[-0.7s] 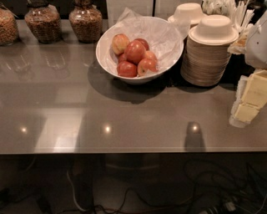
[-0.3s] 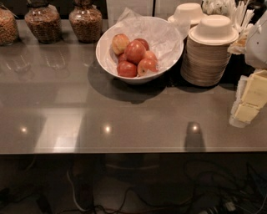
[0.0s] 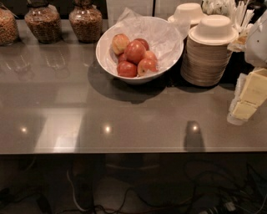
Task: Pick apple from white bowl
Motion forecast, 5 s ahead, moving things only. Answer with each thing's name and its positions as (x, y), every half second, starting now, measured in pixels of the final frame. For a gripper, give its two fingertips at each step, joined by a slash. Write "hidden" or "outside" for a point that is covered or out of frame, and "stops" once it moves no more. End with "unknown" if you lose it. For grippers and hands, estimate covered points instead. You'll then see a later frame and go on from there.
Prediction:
robot gripper with yellow fingers: (235, 122)/(229, 48) (213, 109)/(222, 42) (191, 92)/(208, 34) (170, 76)/(190, 26) (151, 67)/(170, 22) (142, 65)/(162, 19) (138, 66)/(159, 20) (133, 65)/(156, 22) (129, 61)/(150, 26) (127, 58)/(145, 30) (126, 59)/(143, 32)

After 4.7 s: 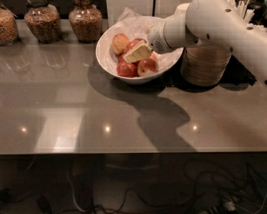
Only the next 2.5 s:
red apple: (135, 52) (135, 52) (135, 51) (135, 51) (136, 50) (138, 45)
robot gripper with yellow fingers: (126, 59)/(145, 31) (126, 58)/(142, 33) (125, 58)/(140, 36) (125, 58)/(138, 38) (126, 58)/(139, 37) (130, 53)/(143, 32)

